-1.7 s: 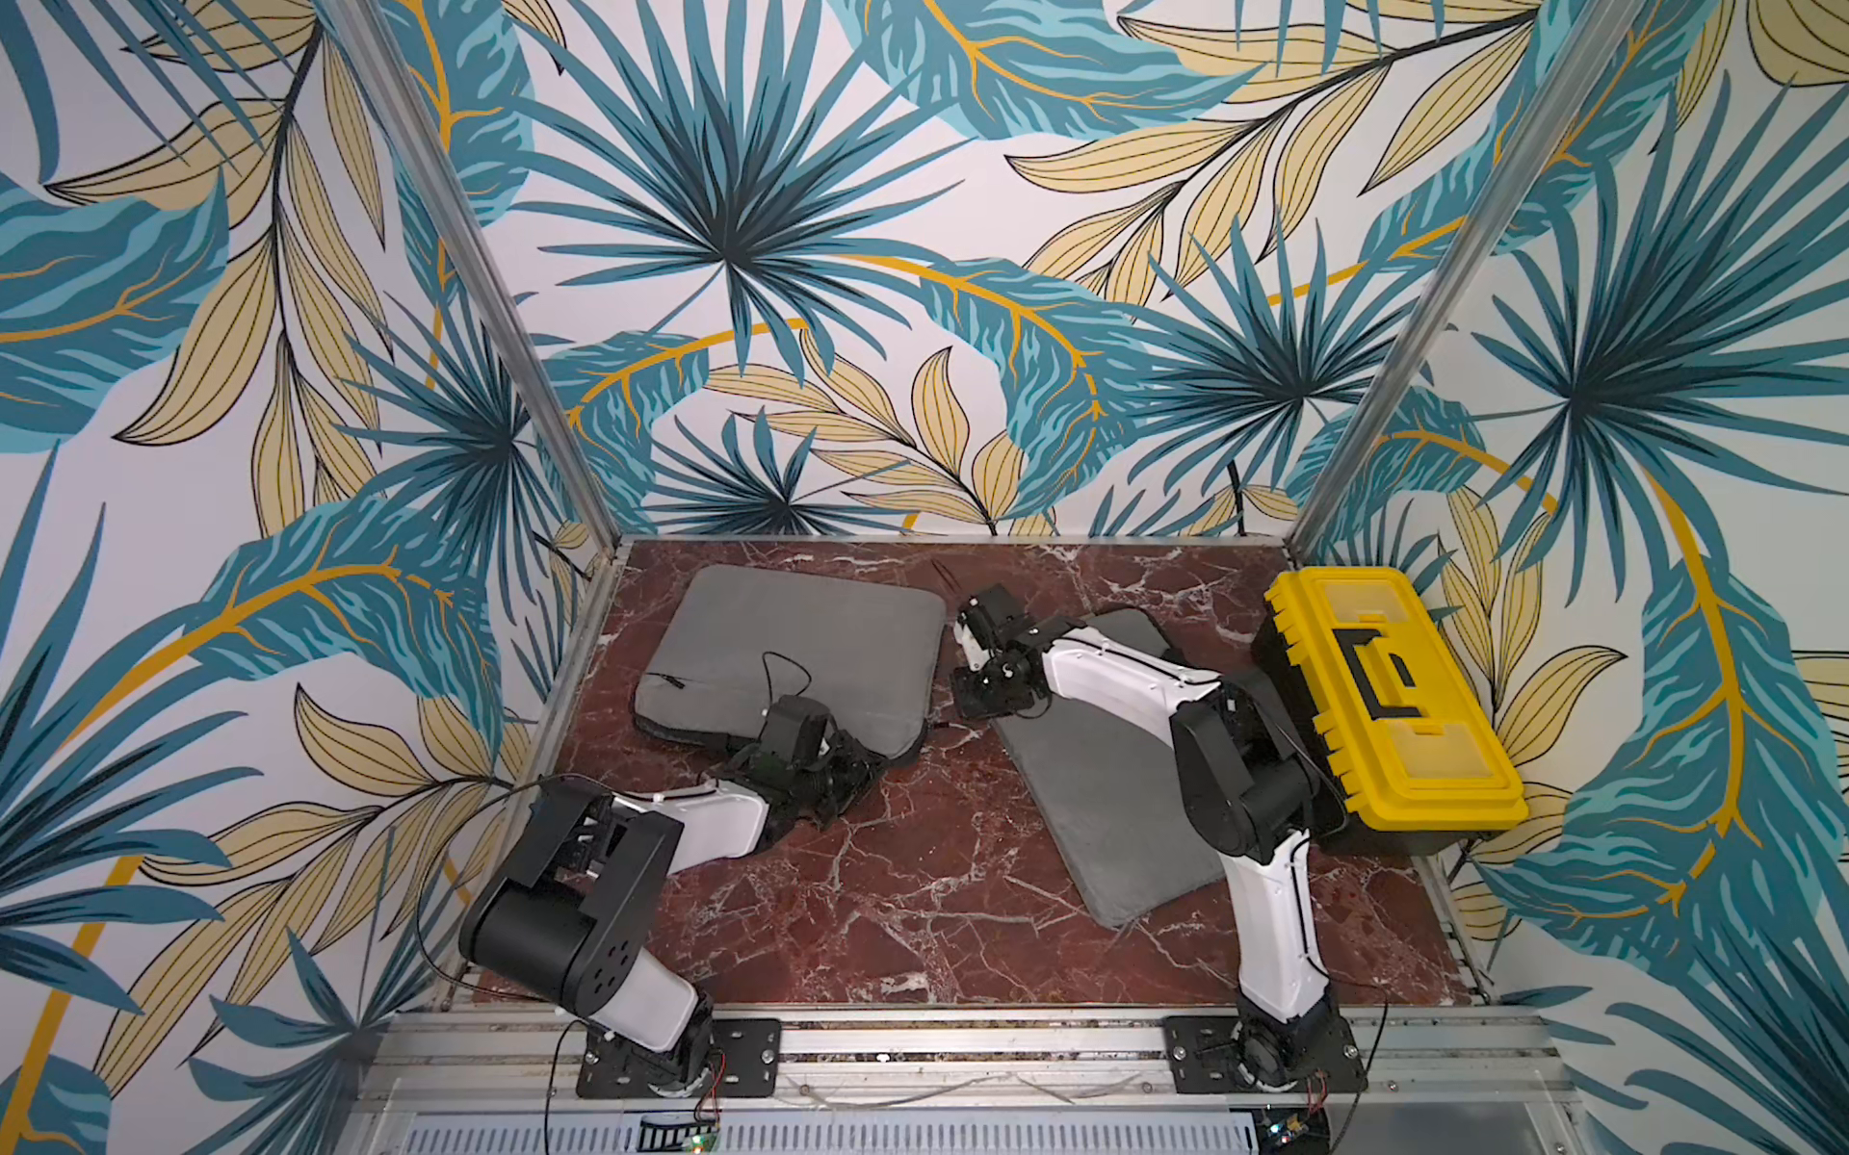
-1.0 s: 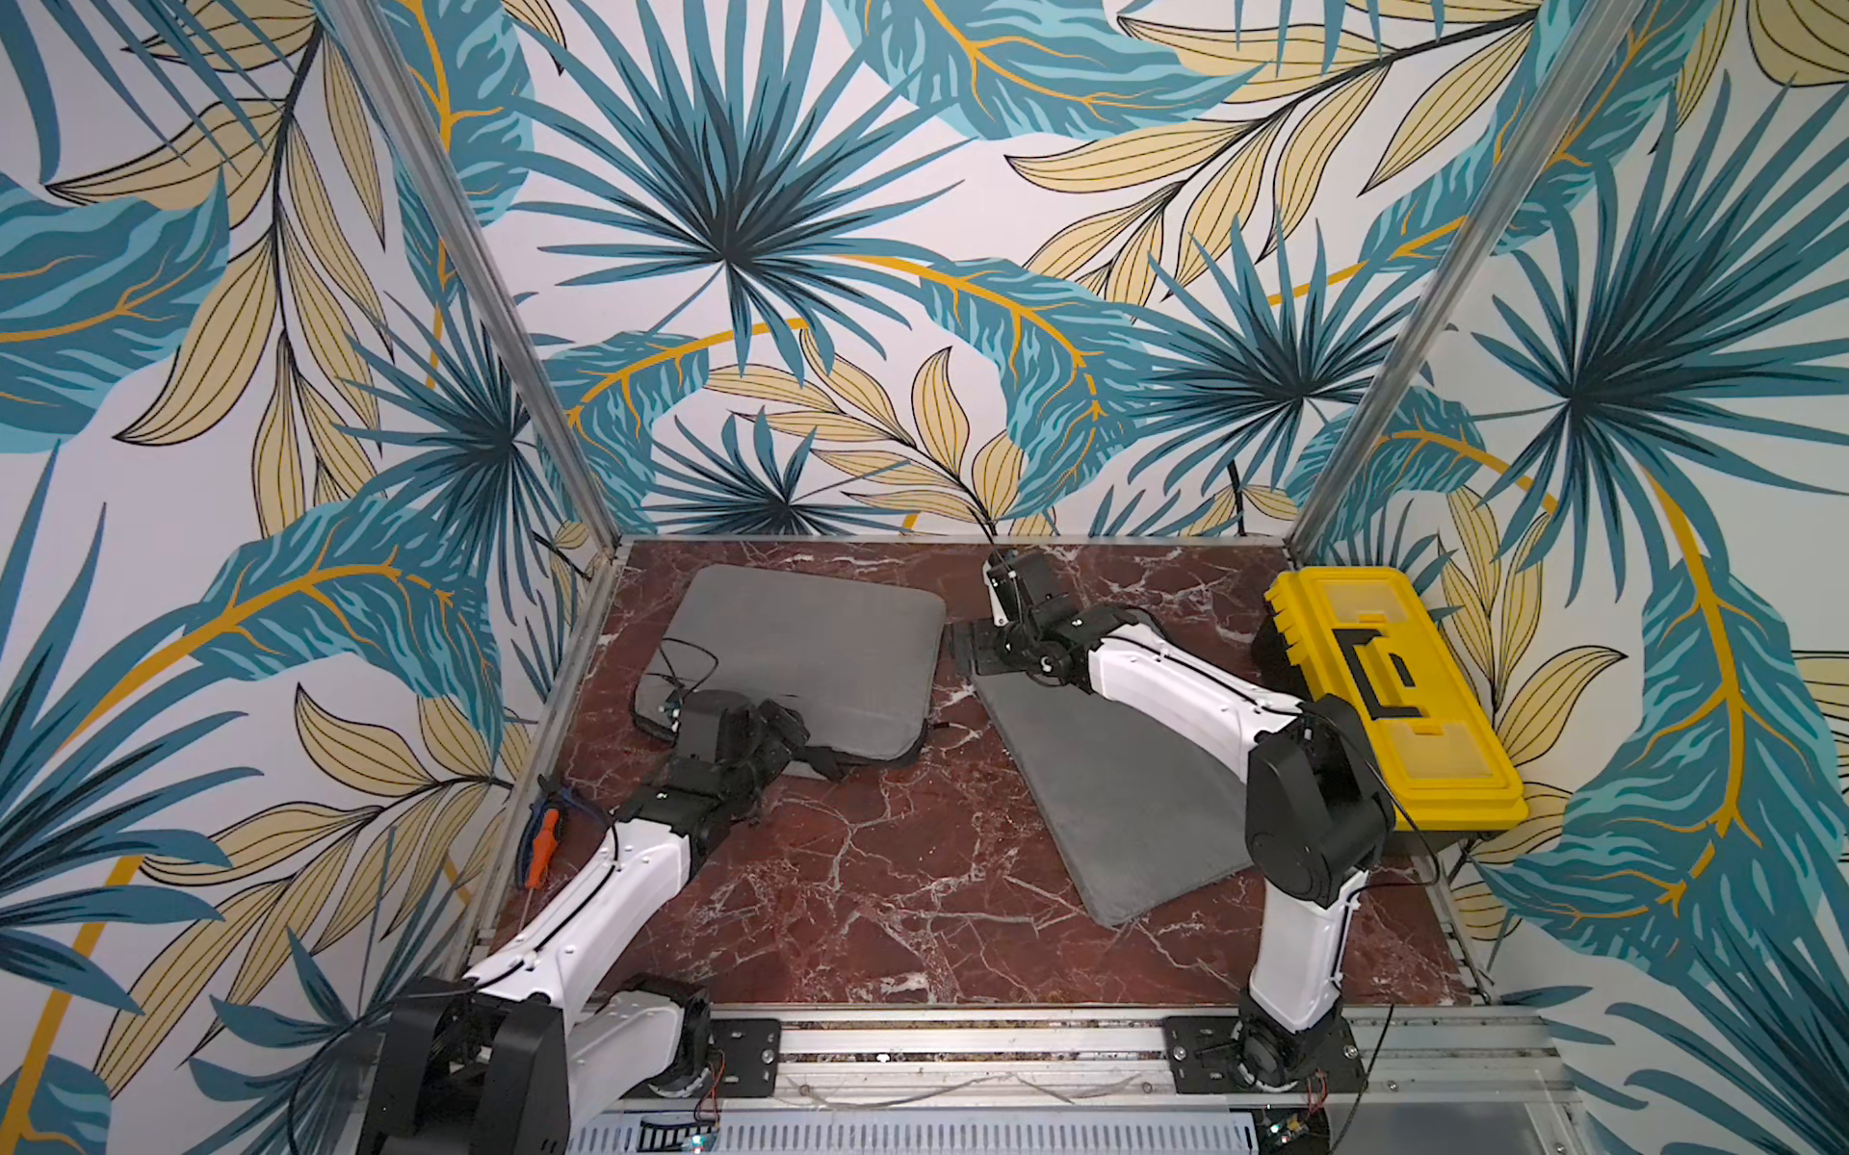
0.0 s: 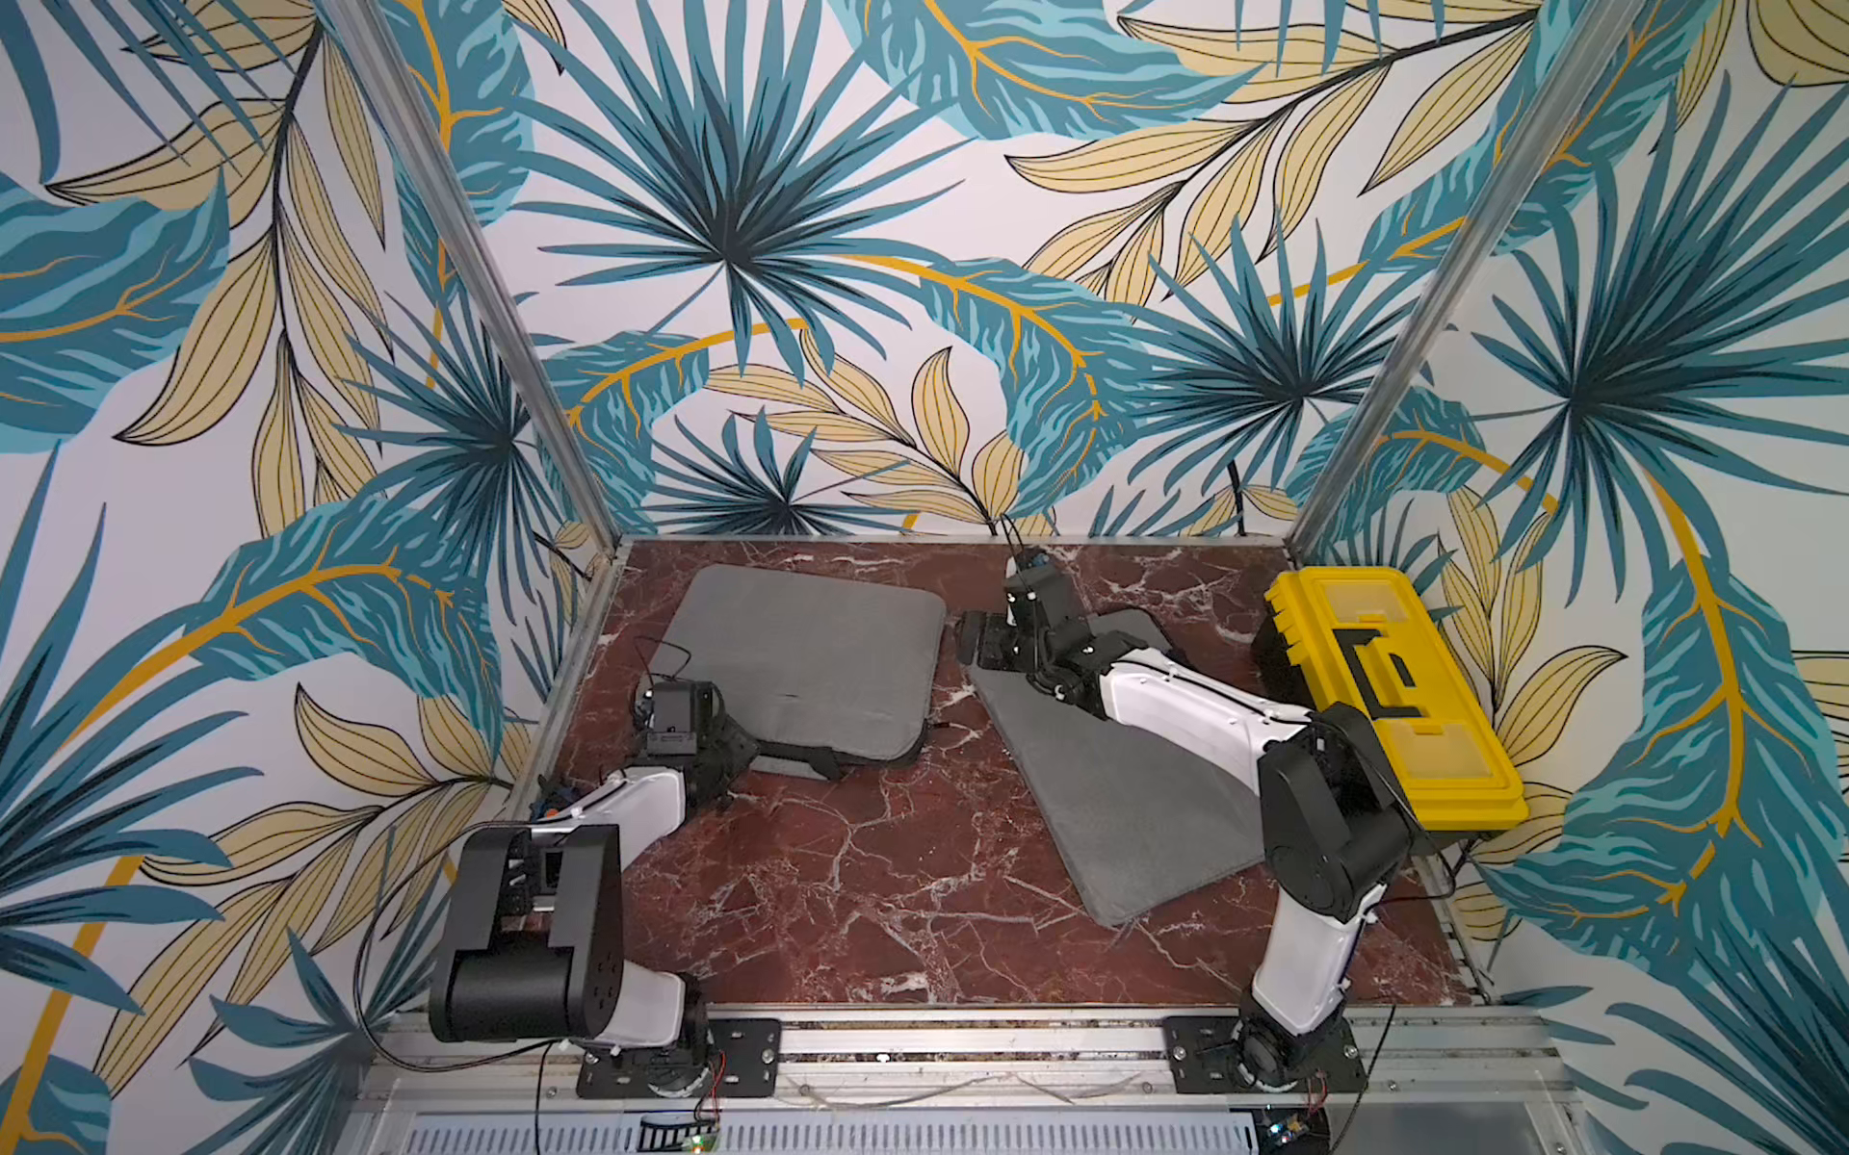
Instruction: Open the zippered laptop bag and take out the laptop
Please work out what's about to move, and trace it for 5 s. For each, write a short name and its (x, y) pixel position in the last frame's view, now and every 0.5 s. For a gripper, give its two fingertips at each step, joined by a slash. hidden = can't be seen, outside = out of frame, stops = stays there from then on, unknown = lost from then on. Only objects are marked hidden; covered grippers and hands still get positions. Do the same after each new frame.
left gripper: (754, 742)/(745, 757) (753, 717)/(743, 731) (752, 691)/(741, 705) (752, 675)/(741, 689) (753, 673)/(742, 688) (748, 676)/(737, 693) (743, 691)/(733, 713) (773, 723)/(762, 748) (789, 715)/(782, 740) (797, 699)/(795, 723) (799, 683)/(800, 706)
right gripper: (959, 621)/(968, 655) (915, 644)/(929, 680) (870, 667)/(890, 704) (825, 694)/(851, 730) (791, 717)/(822, 749) (826, 679)/(852, 710) (832, 655)/(854, 688) (828, 641)/(848, 672) stops

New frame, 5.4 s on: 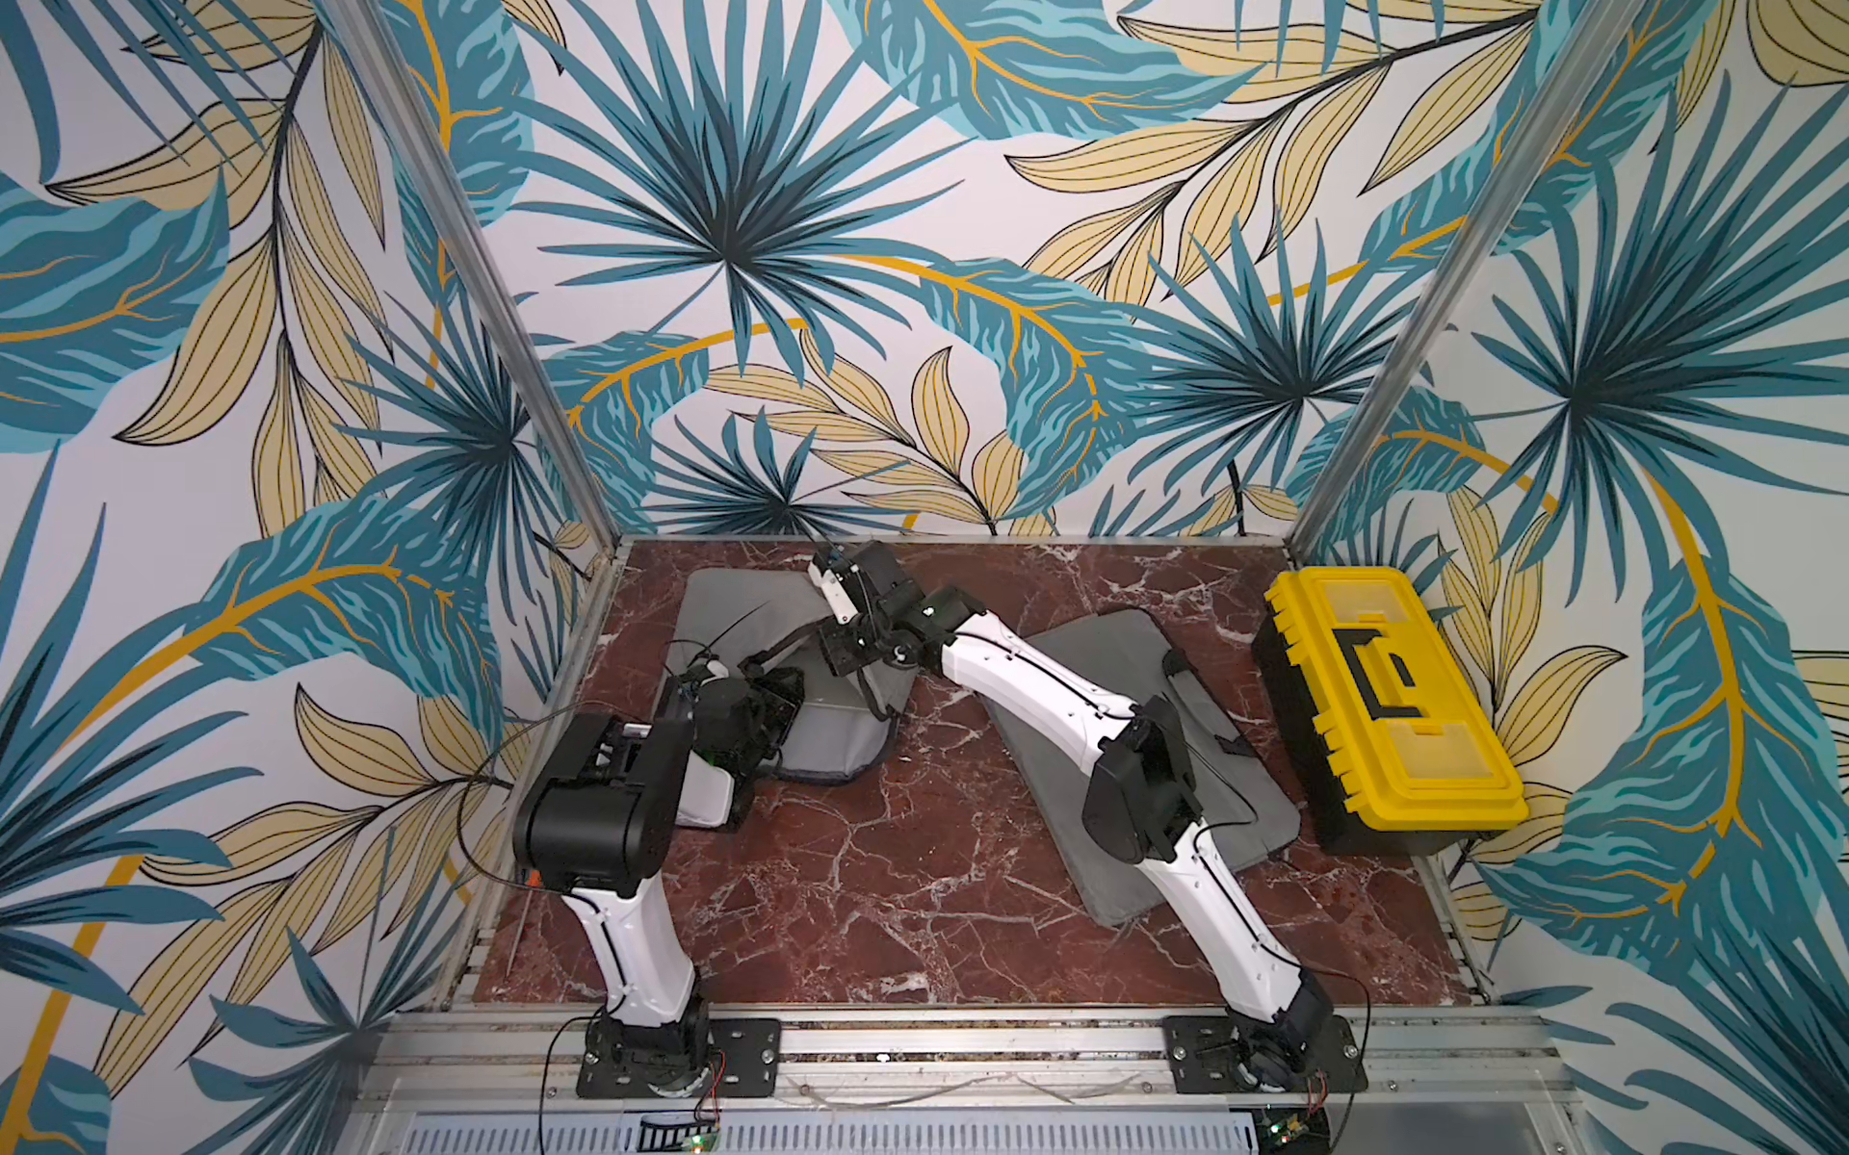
silver laptop: (789, 658) (797, 644) (797, 648) (797, 653) (797, 655) (803, 658) (808, 665) (805, 682) (800, 696) stops
left gripper: (797, 670)/(800, 693) (803, 658)/(806, 681) (793, 664)/(796, 686) (783, 670)/(786, 690) (786, 676)/(786, 696) (797, 679)/(795, 699) (789, 670)/(785, 691) (750, 658)/(745, 681) (731, 642)/(728, 668) (715, 633)/(714, 659) (728, 706)/(723, 731)
right gripper: (818, 641)/(838, 676) (826, 627)/(844, 664) (833, 622)/(849, 660) (841, 618)/(855, 655) (838, 624)/(855, 661) (846, 627)/(861, 661) (853, 633)/(868, 668) (842, 654)/(861, 688) (825, 680)/(849, 712) (821, 673)/(844, 705) (814, 669)/(837, 703)

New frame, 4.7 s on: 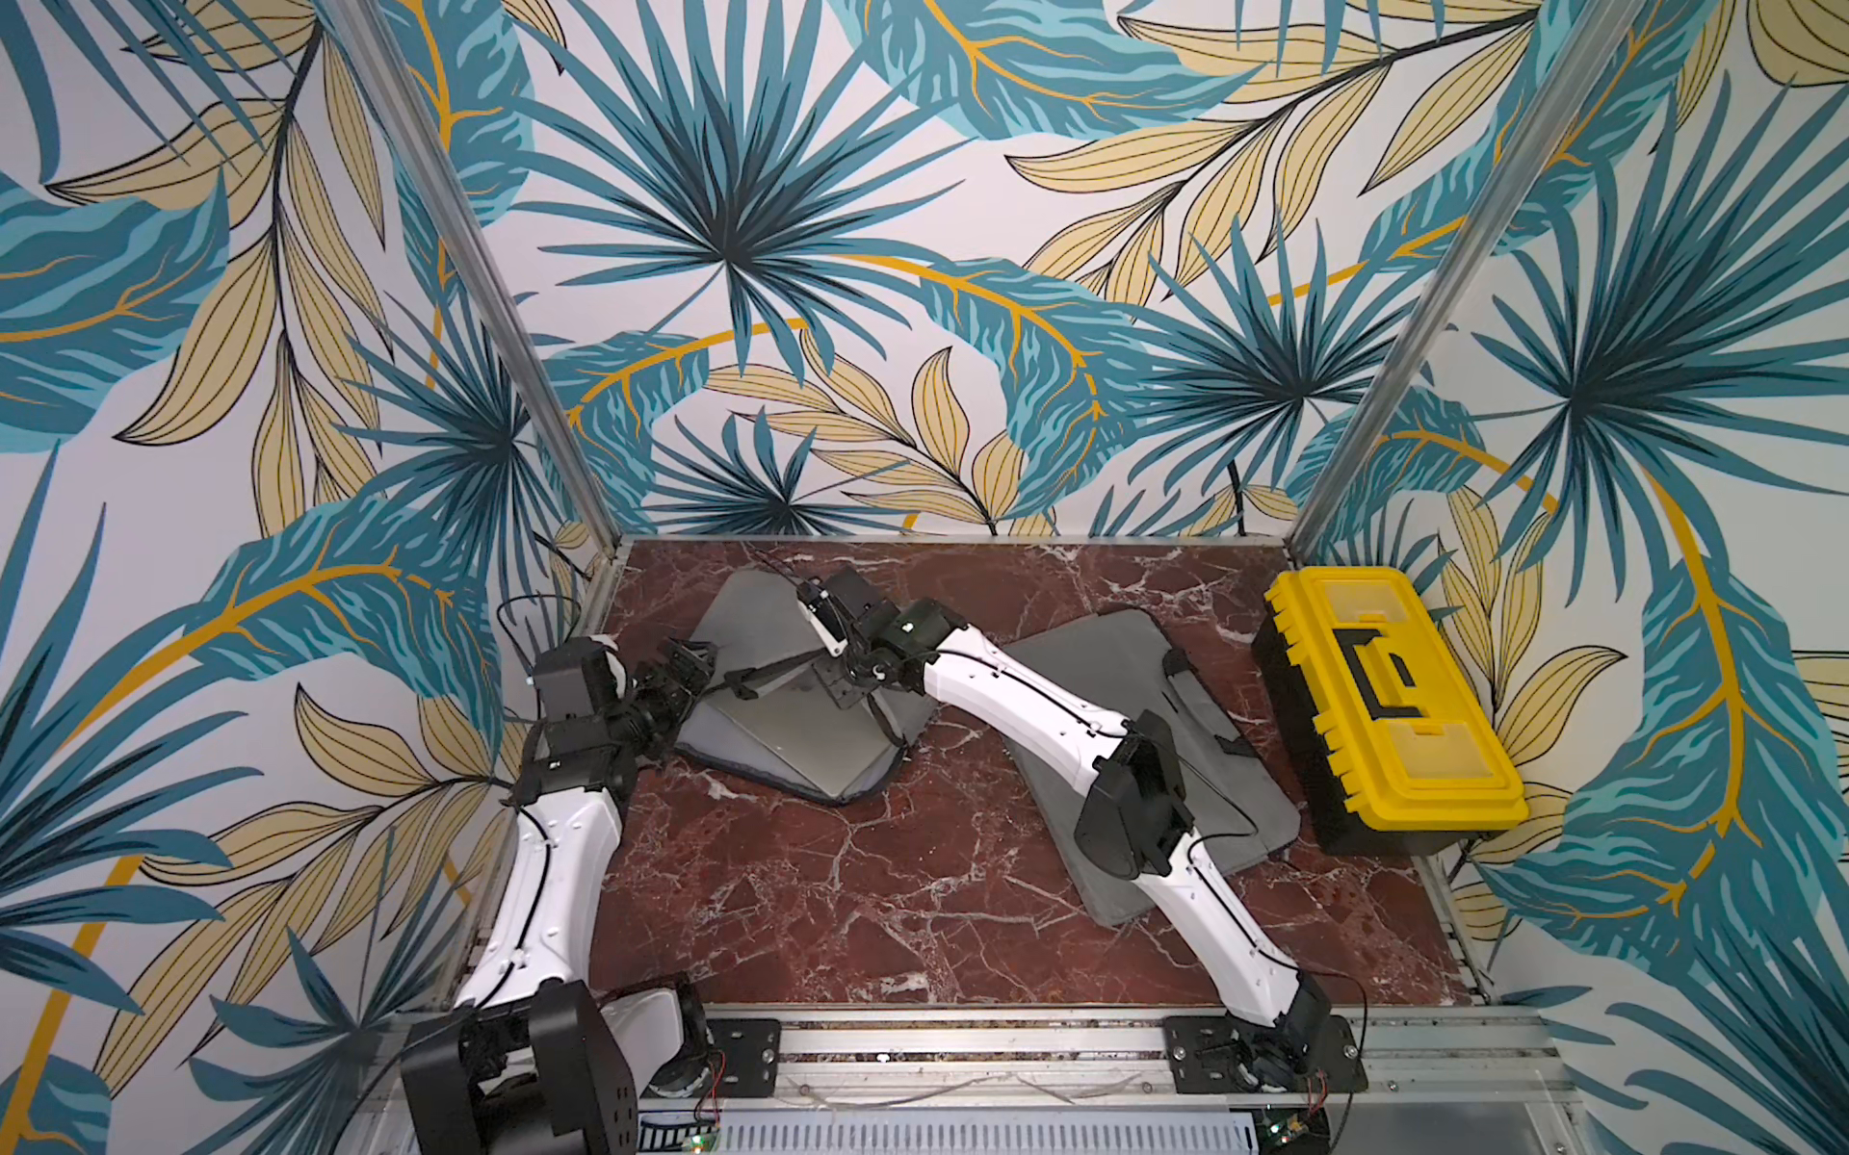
gray zippered laptop bag: (792, 684) (783, 690) (781, 692) (780, 693) (780, 691) (784, 678) (789, 651) (796, 623) stops
silver laptop: (795, 699) (786, 702) (784, 704) (783, 705) (781, 697) (778, 688) (772, 695) (768, 712) (771, 732) (761, 751) (752, 760)
left gripper: (711, 647)/(711, 670) (740, 745)/(731, 771) (744, 737)/(739, 763) (752, 719)/(750, 743) (752, 700)/(751, 723) (760, 691)/(758, 716) (755, 702)/(754, 728) (745, 723)/(744, 749) (740, 744)/(738, 770) (731, 763)/(730, 789) (724, 773)/(724, 799)
right gripper: (818, 673)/(841, 705) (812, 667)/(835, 702) (810, 667)/(833, 702) (809, 667)/(832, 702) (809, 665)/(830, 700) (811, 659)/(829, 694) (817, 647)/(833, 681) (827, 626)/(840, 660) (822, 612)/(835, 647) (814, 609)/(821, 643) (838, 606)/(840, 639)

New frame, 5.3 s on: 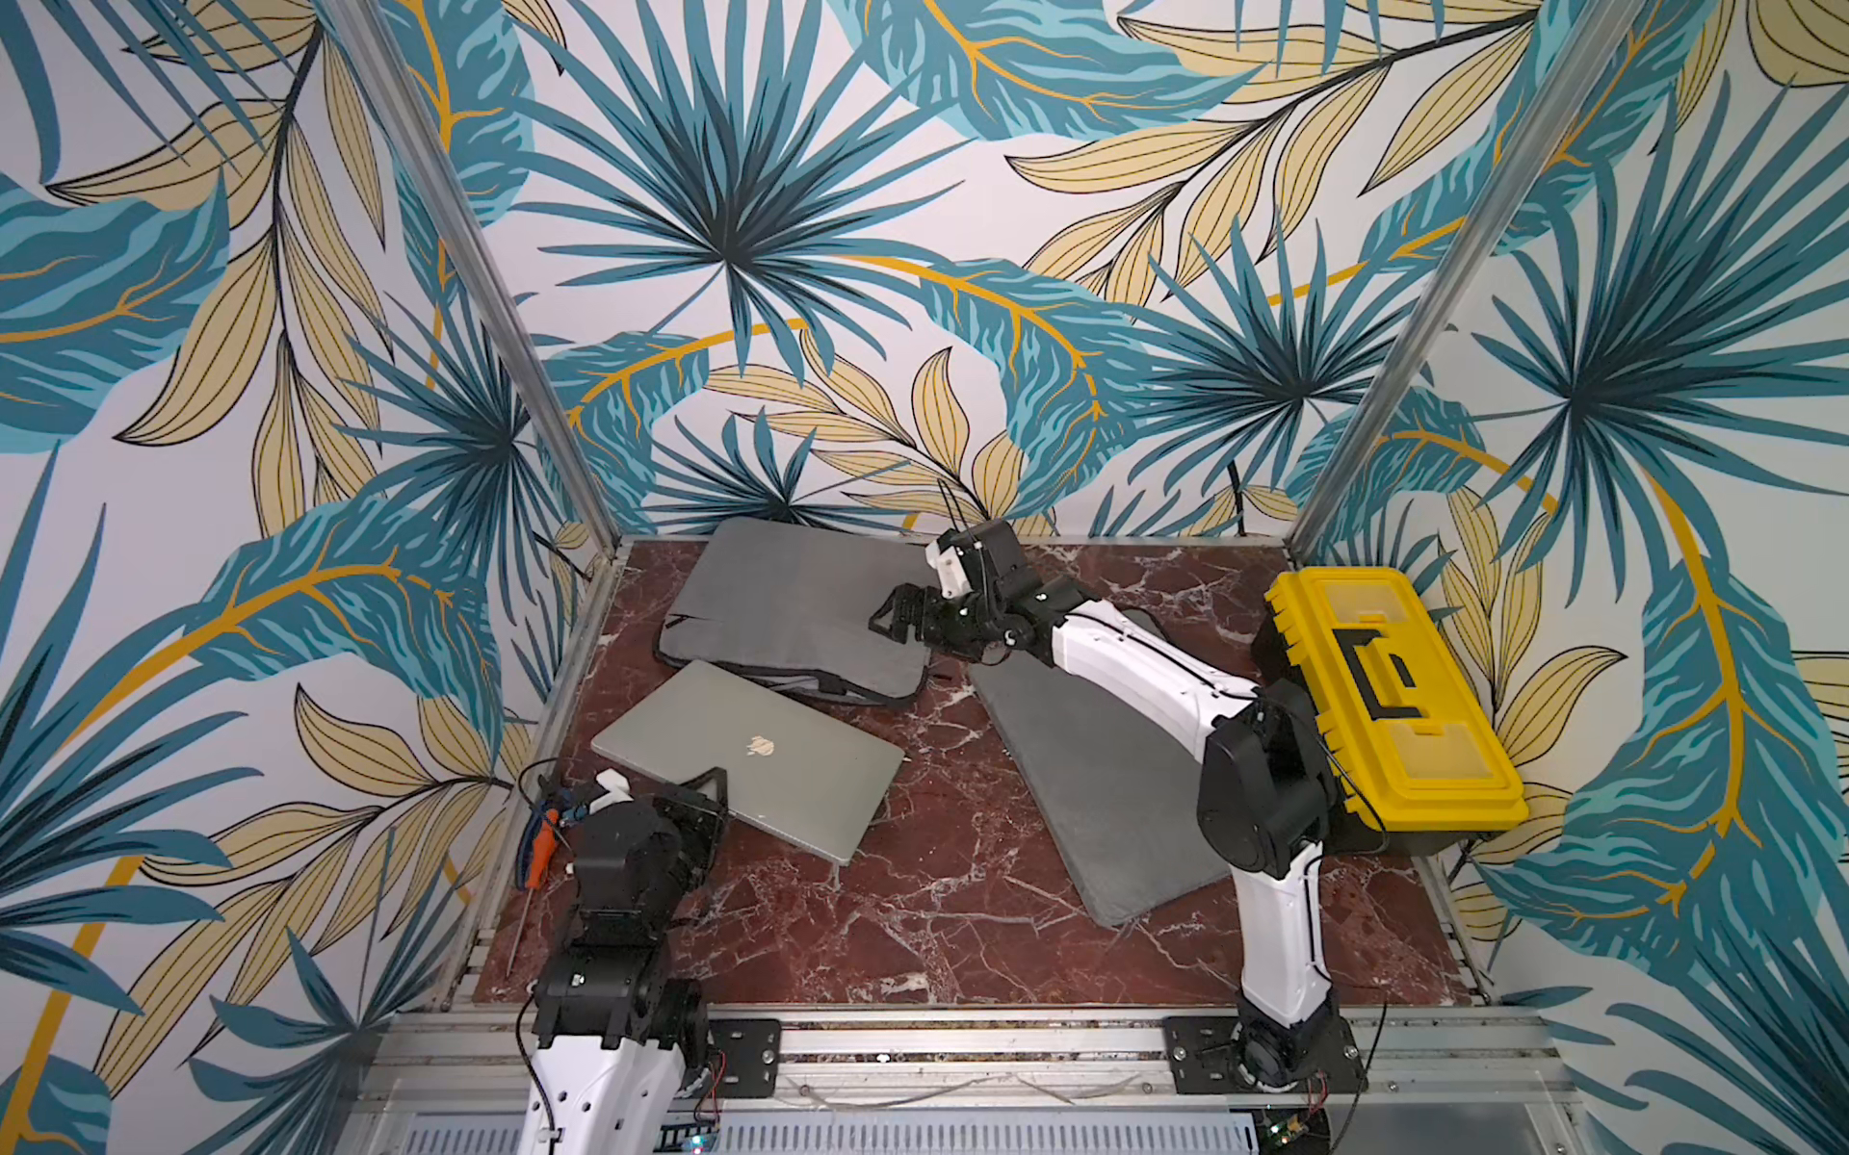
silver laptop: (748, 757) (748, 718) (744, 765) (740, 788) (743, 798) (745, 800) (745, 795) (743, 785) stops
left gripper: (722, 771)/(722, 797) (720, 738)/(720, 766) (717, 778)/(717, 805) (714, 800)/(716, 823) (717, 813)/(717, 836) stops
right gripper: (878, 606)/(881, 635) (881, 632)/(907, 656) (881, 638)/(910, 661) (887, 638)/(913, 661) (880, 651)/(908, 668) (864, 632)/(890, 650) (869, 648)/(899, 666) (886, 699)/(922, 721) (870, 746)/(910, 763) (856, 746)/(893, 764) (845, 739)/(883, 759)

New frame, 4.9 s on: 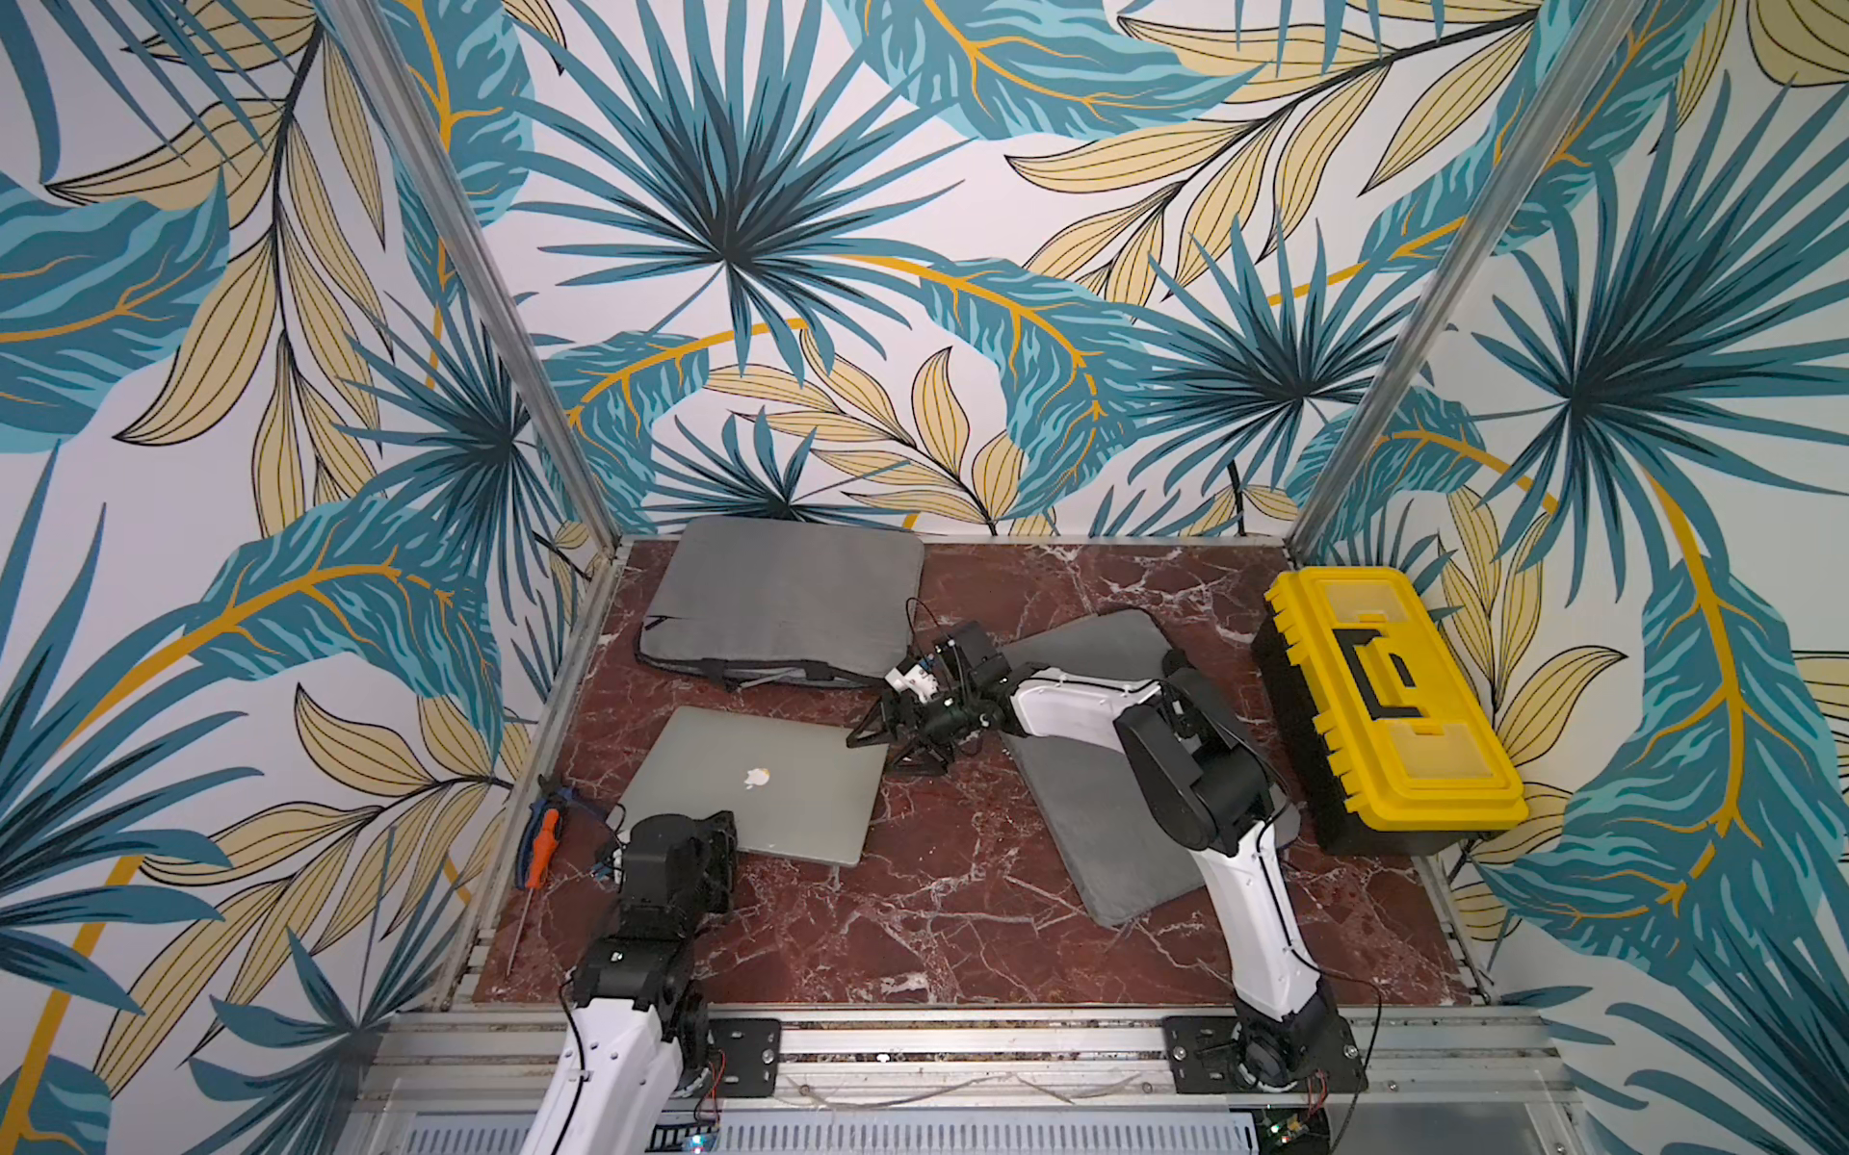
gray sleeve with handles: (1133, 762) (1133, 762) (1133, 762) (1133, 762) (1133, 762) (1133, 762) (1133, 762) (1133, 762) (1137, 762) (1148, 755) (1081, 702)
left gripper: (728, 814)/(728, 834) (734, 808)/(734, 829) (744, 798)/(744, 818) (748, 810)/(748, 834) (745, 803)/(745, 829) (716, 731)/(740, 751) (766, 650)/(795, 676) (949, 664)/(973, 700) (1020, 688)/(1041, 723) (1026, 688)/(1039, 716) (966, 635)/(975, 663)
right gripper: (846, 739)/(884, 759) (841, 736)/(881, 757) (838, 736)/(881, 757) (838, 736)/(881, 757) (838, 736)/(881, 757) (852, 748)/(890, 765) (913, 716)/(953, 733) (1048, 675)/(1091, 693) (1100, 660)/(1139, 680) (1123, 656)/(1160, 681) (1125, 671)/(1160, 697)

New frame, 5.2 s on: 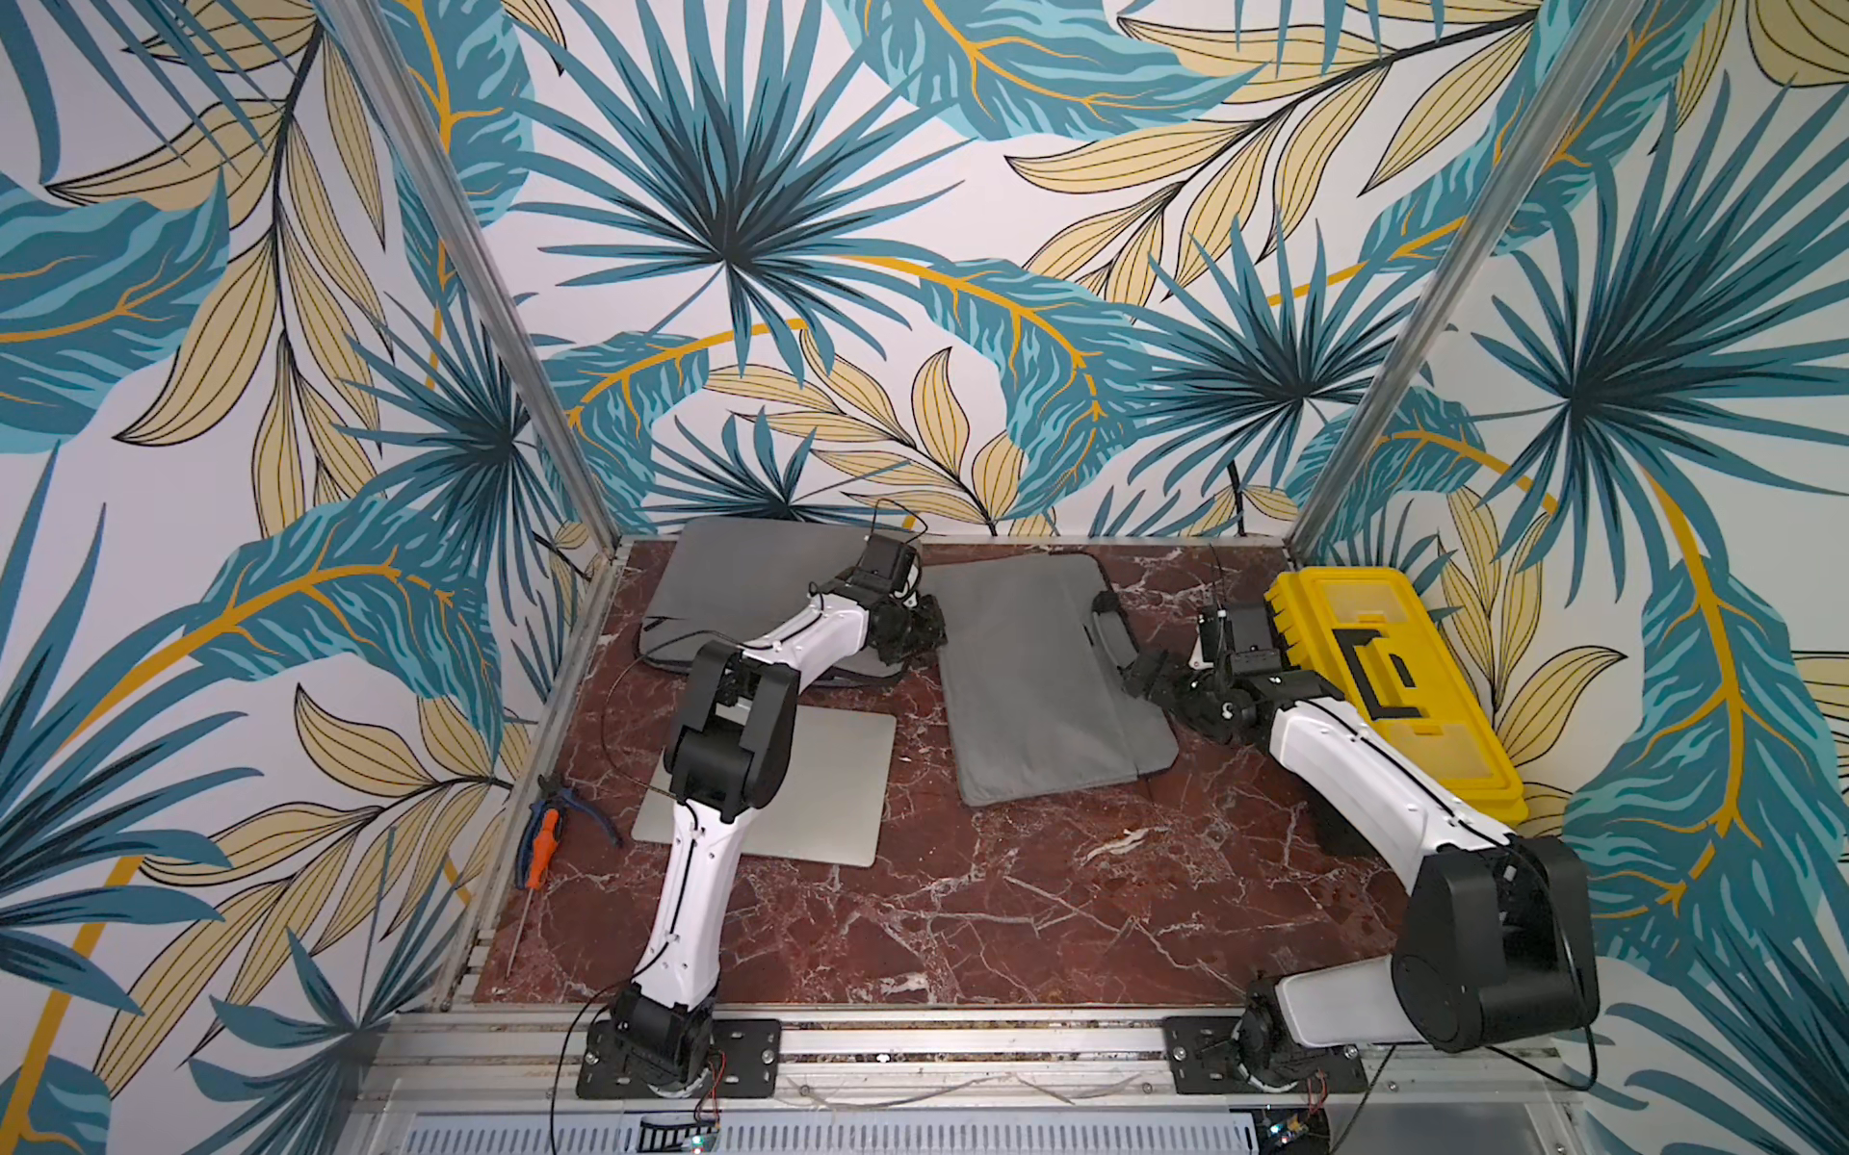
left gripper: (936, 609)/(945, 638) (955, 612)/(967, 644) (977, 660)/(983, 697) (971, 672)/(974, 710) (961, 672)/(964, 710) (943, 702)/(945, 739) (948, 704)/(951, 741) (953, 708)/(956, 743) (955, 704)/(958, 739) (953, 690)/(956, 724) (953, 684)/(956, 719)
right gripper: (1124, 679)/(1159, 705) (1118, 691)/(1152, 717) (1117, 711)/(1148, 737) (1110, 733)/(1139, 759) (1096, 749)/(1118, 776) (1082, 750)/(1087, 783) (1076, 749)/(1078, 784) (1073, 750)/(1074, 787) (1074, 747)/(1073, 784) (1078, 739)/(1075, 773) (1078, 733)/(1072, 768)

